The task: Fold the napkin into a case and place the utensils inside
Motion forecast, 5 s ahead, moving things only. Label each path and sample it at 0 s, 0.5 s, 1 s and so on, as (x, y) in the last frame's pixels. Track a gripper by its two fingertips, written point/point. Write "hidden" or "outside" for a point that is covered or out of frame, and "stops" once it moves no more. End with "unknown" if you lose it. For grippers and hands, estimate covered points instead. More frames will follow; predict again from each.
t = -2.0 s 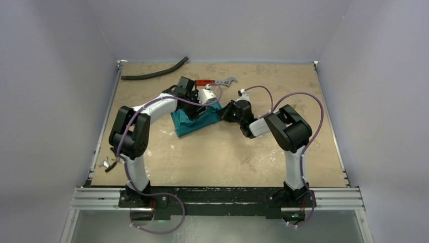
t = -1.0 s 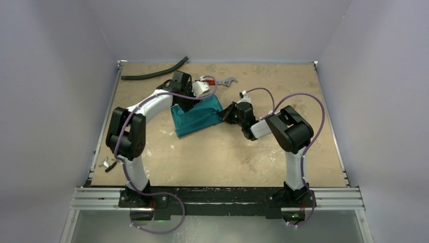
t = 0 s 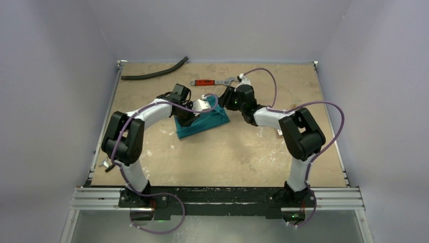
teal cloth napkin: (200, 117) (200, 117) (200, 117) (200, 117) (198, 118) (199, 121) (203, 126) stops
robot's left gripper: (189, 123)/(190, 125) (197, 102)/(198, 103) (200, 105)/(201, 106) (200, 105)/(201, 106) (200, 105)/(200, 106) (198, 105)/(199, 106) (196, 116)/(196, 117) (192, 112)/(194, 113) (195, 110)/(197, 111) stops
robot's right gripper: (218, 100)/(224, 102) (224, 104)/(232, 103) (204, 119)/(211, 116) (201, 121)/(207, 118) (205, 121)/(209, 119) (212, 114)/(216, 113) (213, 111)/(219, 110) (216, 108)/(222, 108) (212, 119)/(218, 118) (212, 119)/(216, 118) (213, 118)/(213, 118)

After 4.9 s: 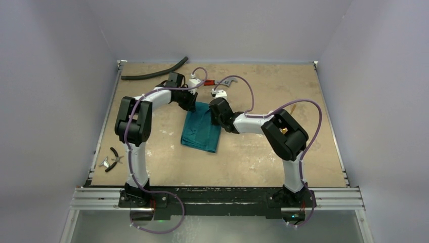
robot's left gripper: (195, 109)/(196, 110) (194, 109)/(196, 110) (194, 109)/(196, 110) (194, 109)/(195, 110) (194, 109)/(195, 110) (194, 109)/(195, 110) (194, 105)/(196, 108) (187, 125)/(189, 128) (182, 129)/(183, 131) (189, 103)/(190, 105) (189, 89)/(193, 95)
robot's right gripper: (213, 117)/(213, 117) (211, 116)/(211, 116) (207, 113)/(212, 112) (206, 122)/(211, 121) (206, 122)/(206, 122) (204, 121)/(204, 121) (210, 90)/(210, 90) (195, 107)/(195, 107) (204, 106)/(204, 106) (222, 128)/(222, 128) (215, 121)/(215, 121)

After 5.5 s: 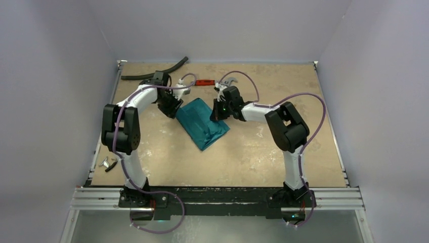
teal cloth napkin: (202, 124) (206, 134) (200, 140) (200, 138) (199, 134) (198, 131) stops
robot's left gripper: (171, 114)/(175, 117) (188, 121)/(190, 125) (195, 120)/(197, 123) (202, 109)/(204, 113) (208, 101)/(211, 106) (208, 103)/(213, 112) (210, 103)/(216, 110) (213, 106)/(215, 108) (215, 106)/(215, 106) (217, 105)/(217, 106) (216, 110)/(217, 111)
robot's right gripper: (211, 118)/(211, 118) (216, 138)/(216, 138) (210, 138)/(210, 138) (205, 145)/(205, 145) (211, 134)/(211, 134) (215, 123)/(215, 123) (216, 130)/(216, 130) (215, 130)/(215, 130) (214, 130)/(214, 130) (223, 109)/(225, 111) (220, 108)/(221, 110)

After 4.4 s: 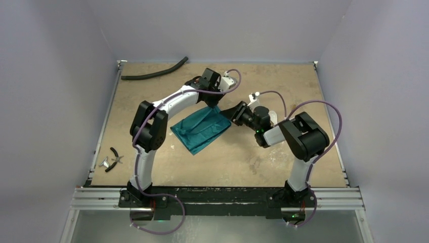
robot's left gripper: (217, 104)/(217, 105) (216, 110)/(217, 111) (216, 109)/(217, 110) (217, 110)/(217, 111) (216, 110)/(217, 112) (210, 107)/(212, 110) (199, 141)/(199, 145) (198, 142)/(198, 145) (201, 137)/(201, 142) (189, 127)/(189, 132) (187, 128)/(187, 133)
robot's right gripper: (220, 112)/(223, 114) (220, 108)/(222, 110) (218, 106)/(219, 108) (217, 105)/(218, 107) (216, 106)/(216, 107) (216, 110)/(216, 110) (220, 105)/(220, 105) (222, 118)/(222, 118) (224, 121)/(224, 121) stops

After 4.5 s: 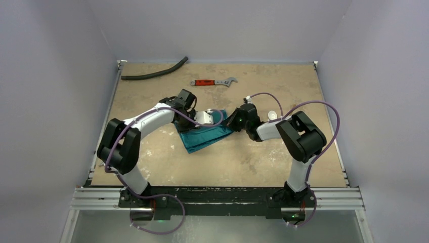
robot's left gripper: (187, 127)/(187, 132) (187, 130)/(187, 133) (186, 129)/(186, 132) (186, 124)/(186, 135) (188, 130)/(188, 131) (185, 131)/(185, 132) (185, 139)/(184, 140) stops
robot's right gripper: (222, 123)/(222, 123) (223, 123)/(223, 123) (223, 123)/(223, 123) (223, 124)/(223, 124) (223, 124)/(223, 124) (224, 124)/(224, 124) (225, 125)/(226, 125) (229, 119)/(230, 119) (199, 115)/(199, 115) (200, 120)/(201, 121) (202, 108)/(204, 109)

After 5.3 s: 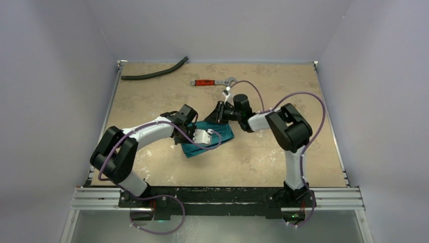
robot's left gripper: (184, 139)/(184, 142) (184, 135)/(184, 141) (183, 124)/(185, 127) (183, 130)/(184, 131) (182, 130)/(183, 130) (183, 130)/(184, 131) (183, 131)/(184, 131) (183, 138)/(183, 139) stops
robot's right gripper: (205, 119)/(207, 120) (207, 121)/(209, 122) (201, 119)/(202, 119) (198, 130)/(198, 130) (197, 131)/(199, 131) (194, 147)/(195, 147) (195, 147)/(195, 147) (194, 146)/(194, 146) (200, 123)/(201, 123) (194, 125)/(195, 125) (198, 116)/(200, 117)

